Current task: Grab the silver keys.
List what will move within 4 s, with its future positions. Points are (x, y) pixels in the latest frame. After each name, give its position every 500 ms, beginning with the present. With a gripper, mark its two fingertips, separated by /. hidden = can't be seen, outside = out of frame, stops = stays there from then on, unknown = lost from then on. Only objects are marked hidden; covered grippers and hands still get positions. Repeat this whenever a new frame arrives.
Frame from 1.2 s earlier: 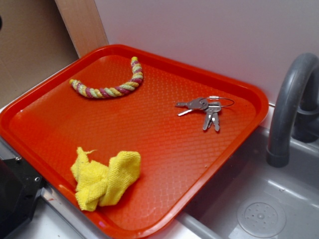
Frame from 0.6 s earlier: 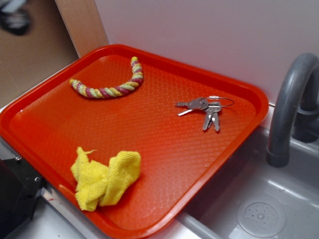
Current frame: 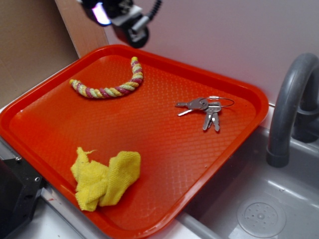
silver keys on wire ring: (205, 110) (205, 110) (205, 110) (205, 110) (205, 110) (197, 109) (156, 75) (81, 23) (57, 28)
robot's right gripper: (111, 23)/(135, 38) (159, 31)/(167, 57) (185, 54)/(187, 88) (205, 84)/(207, 118) (226, 97)/(230, 126) (226, 109)/(227, 121) (170, 56)/(174, 62) outside (58, 4)/(64, 4)

